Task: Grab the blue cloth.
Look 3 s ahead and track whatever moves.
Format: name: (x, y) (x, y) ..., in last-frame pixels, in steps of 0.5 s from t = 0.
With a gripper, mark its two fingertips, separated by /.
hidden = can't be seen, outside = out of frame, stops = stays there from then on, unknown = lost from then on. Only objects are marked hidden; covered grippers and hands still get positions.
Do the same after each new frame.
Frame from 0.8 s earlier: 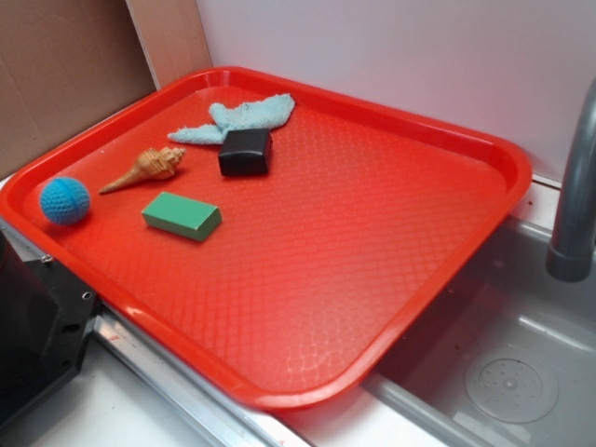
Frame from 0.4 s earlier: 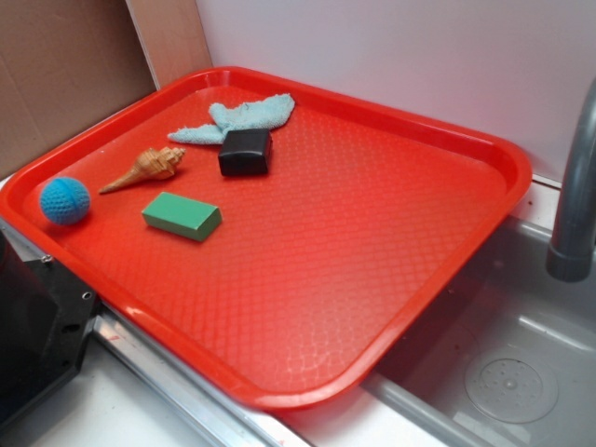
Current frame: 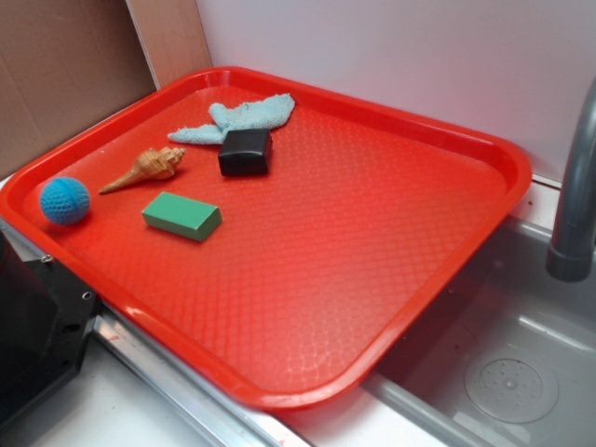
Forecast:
robot's right gripper: outside (60, 27)/(139, 2) (129, 65)/(197, 46) (173, 95)/(235, 83) (209, 124)/(266, 111) (231, 124)/(265, 118) (234, 123)/(252, 120)

